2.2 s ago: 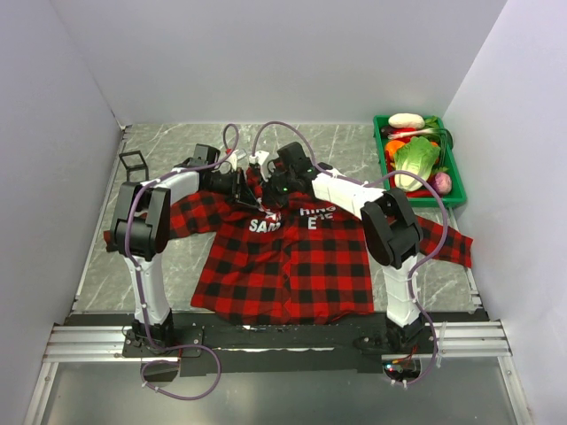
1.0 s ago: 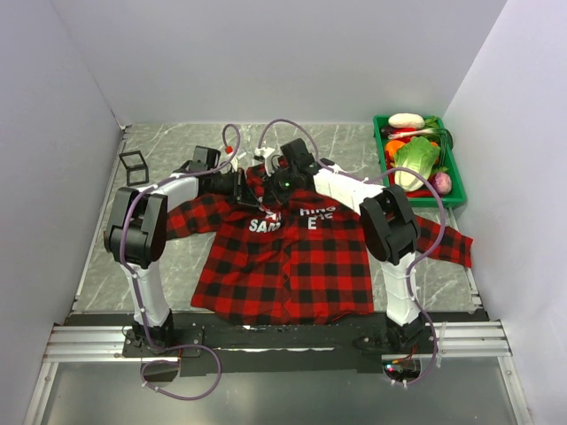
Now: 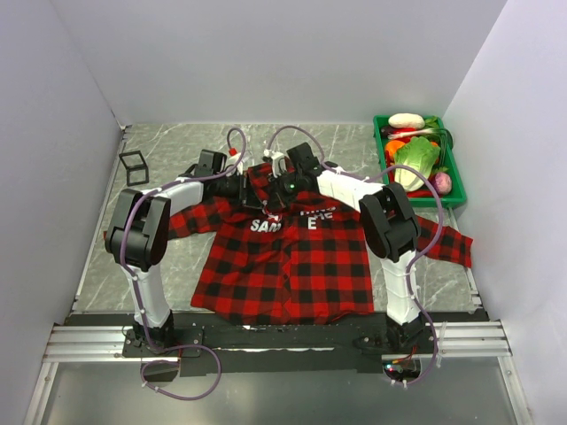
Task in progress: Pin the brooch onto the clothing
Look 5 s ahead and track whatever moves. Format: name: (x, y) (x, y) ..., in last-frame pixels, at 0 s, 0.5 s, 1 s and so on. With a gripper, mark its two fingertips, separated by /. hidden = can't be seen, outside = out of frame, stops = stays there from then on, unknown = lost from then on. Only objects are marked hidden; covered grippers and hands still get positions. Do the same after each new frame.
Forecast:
robot's left gripper: (265, 207)/(265, 207) (265, 207)/(265, 207) (266, 206)/(266, 206) (264, 209)/(264, 209) (262, 213)/(262, 213) (265, 213)/(266, 213) (266, 216)/(266, 216) (254, 213)/(265, 211) (252, 211)/(266, 207) (258, 213)/(265, 211) (263, 218)/(263, 218)

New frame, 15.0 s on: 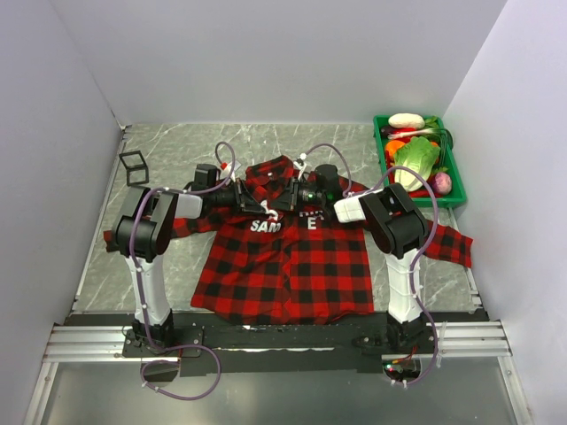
robot's left gripper: (266, 211)/(266, 211) (266, 211)/(266, 211) (267, 211)/(267, 211) (267, 210)/(267, 210) (268, 210)/(268, 210) (269, 210)/(269, 210) (269, 213)/(269, 213) (268, 215)/(268, 215) (267, 217)/(267, 217) (264, 215)/(264, 215) (248, 204)/(265, 199)
robot's right gripper: (268, 205)/(269, 205) (268, 205)/(269, 205) (268, 204)/(270, 204) (268, 204)/(270, 204) (269, 204)/(271, 204) (269, 205)/(271, 205) (269, 206)/(271, 206) (269, 208)/(271, 208) (270, 209)/(272, 209) (271, 205)/(276, 205) (296, 196)/(308, 197)

